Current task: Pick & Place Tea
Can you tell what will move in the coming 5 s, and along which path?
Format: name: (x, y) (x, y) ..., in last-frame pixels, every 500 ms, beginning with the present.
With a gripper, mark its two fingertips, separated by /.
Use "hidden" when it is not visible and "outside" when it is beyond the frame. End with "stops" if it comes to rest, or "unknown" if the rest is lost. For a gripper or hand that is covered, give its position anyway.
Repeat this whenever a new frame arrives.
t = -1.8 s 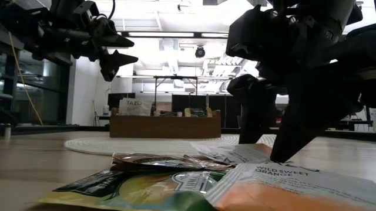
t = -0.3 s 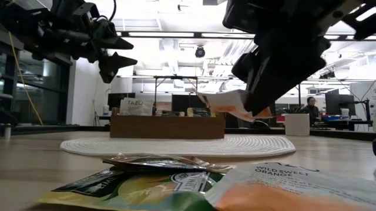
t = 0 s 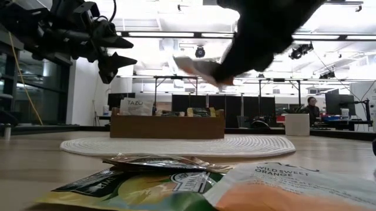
white and orange Tazo tea packet: (204, 72) (175, 27) (177, 25) (177, 23) (174, 18) (174, 16) (172, 18) (172, 19) (169, 20) (167, 23) (151, 36)
robot's left gripper: (137, 54)/(133, 38) (142, 31)/(138, 14) (142, 13)/outside (143, 16)/(141, 3) (159, 9)/outside (169, 11)/(169, 1) (172, 5)/outside (172, 10)/(173, 4) (173, 9)/(173, 9) (173, 10)/(173, 10) (156, 23)/(156, 23)
robot's right gripper: (213, 83)/(213, 84) (178, 36)/(180, 38) (177, 32)/(179, 33) (176, 27)/(178, 29) (174, 21)/(176, 22) (174, 22)/(175, 24) (174, 26)/(175, 28) (173, 26)/(175, 27) (168, 24)/(173, 27) (172, 22)/(182, 27) (189, 10)/(197, 19)

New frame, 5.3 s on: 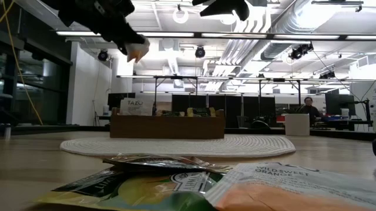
white and orange Tazo tea packet: (137, 49) (133, 75) (140, 95) (139, 107) (137, 108) stops
robot's left gripper: (144, 35)/(144, 35) (142, 61)/(142, 61) (149, 79)/(149, 79) (149, 92)/(149, 92) (148, 94)/(148, 94) (150, 100)/(147, 101) (147, 87)/(144, 87) (141, 73)/(138, 73) (142, 68)/(139, 64) (132, 61)/(127, 49) (125, 48)/(118, 31)
robot's right gripper: (193, 4)/(200, 15) (193, 5)/(200, 16) (193, 6)/(200, 17) (194, 6)/(201, 17) (194, 8)/(201, 18) (195, 9)/(201, 19) (197, 12)/(203, 22) (198, 14)/(204, 25) (200, 14)/(205, 26) outside/(223, 16) outside/(252, 25)

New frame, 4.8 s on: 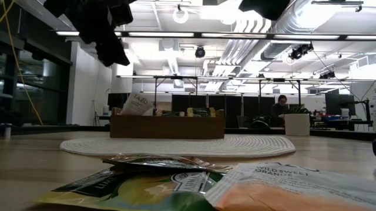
white and orange Tazo tea packet: (291, 190) (291, 190) (291, 190) (291, 190) (292, 193) (288, 194) (284, 195) (284, 195) (288, 193) (325, 172) (280, 119)
green and yellow tea packet: (141, 191) (141, 191) (141, 191) (141, 191) (138, 192) (136, 192) stops
robot's left gripper: (128, 56)/(122, 41) (112, 23)/outside outside outside outside outside outside outside outside stops
robot's right gripper: outside/(241, 9) (325, 24)/(292, 73) (310, 96)/(289, 132) (305, 96)/(283, 135) (321, 157)/(285, 198) outside outside outside outside (322, 195)/(322, 195) (230, 58)/(230, 58)

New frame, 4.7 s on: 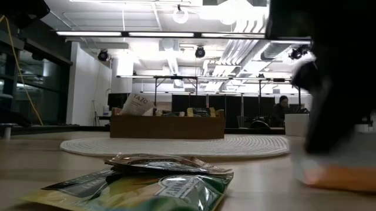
white and orange Tazo tea packet: (342, 162) (249, 98) (156, 34) (133, 67) (134, 100) (136, 103) (136, 109) (133, 110) (128, 104) (132, 108) (131, 108)
robot's left gripper: outside outside outside outside outside (56, 0)/outside (54, 2)/outside stops
robot's right gripper: (312, 155)/(312, 155) (195, 21)/(195, 21) (152, 21)/(152, 21) (121, 56)/(121, 56) (130, 86)/(130, 86) (133, 85)/(133, 85) (134, 108)/(134, 108) (130, 106)/(130, 106) (124, 94)/(124, 94) (129, 100)/(129, 100) (126, 100)/(126, 100)

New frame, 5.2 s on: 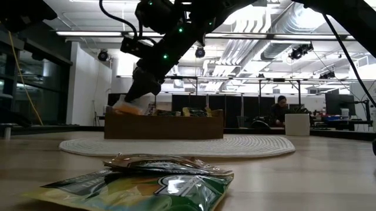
robot's left gripper: (52, 3)/outside (52, 3)/outside (51, 3)/outside (52, 3)/outside (50, 3)/outside (50, 7)/outside (50, 8)/outside (50, 8)/outside (49, 9)/outside stops
robot's right gripper: (128, 99)/(128, 99) (125, 100)/(125, 99) (124, 101)/(126, 98) (123, 100)/(126, 96) (125, 85)/(128, 82) (126, 84)/(127, 84) (124, 92)/(124, 92) (113, 87)/(113, 87) (116, 101)/(116, 101) (126, 114)/(126, 114) (126, 114)/(126, 114)

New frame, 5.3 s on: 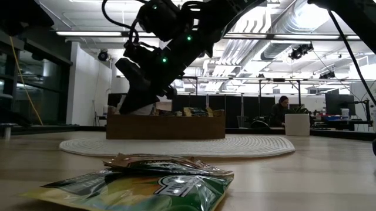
brown foil tea packet: (167, 165) (167, 165) (167, 165) (167, 165) (167, 165) (167, 165) (165, 166) (160, 167) (155, 168) (152, 169) (148, 173)
green and yellow tea packet: (134, 192) (134, 192) (134, 192) (134, 192) (134, 192) (134, 192) (131, 193) (124, 193) (117, 194) (113, 195) (111, 198)
robot's left gripper: (49, 11)/outside (49, 11)/outside (48, 11)/outside (47, 11)/outside (39, 11)/outside (19, 10)/outside (12, 10)/outside stops
robot's right gripper: (121, 111)/(121, 111) (118, 78)/(118, 78) (162, 76)/(162, 76) (175, 60)/(175, 60) (145, 16)/(160, 38) (118, 6)/(152, 70) (167, 82)/(162, 100) (171, 135)/(166, 136) (178, 208)/(171, 186) outside outside

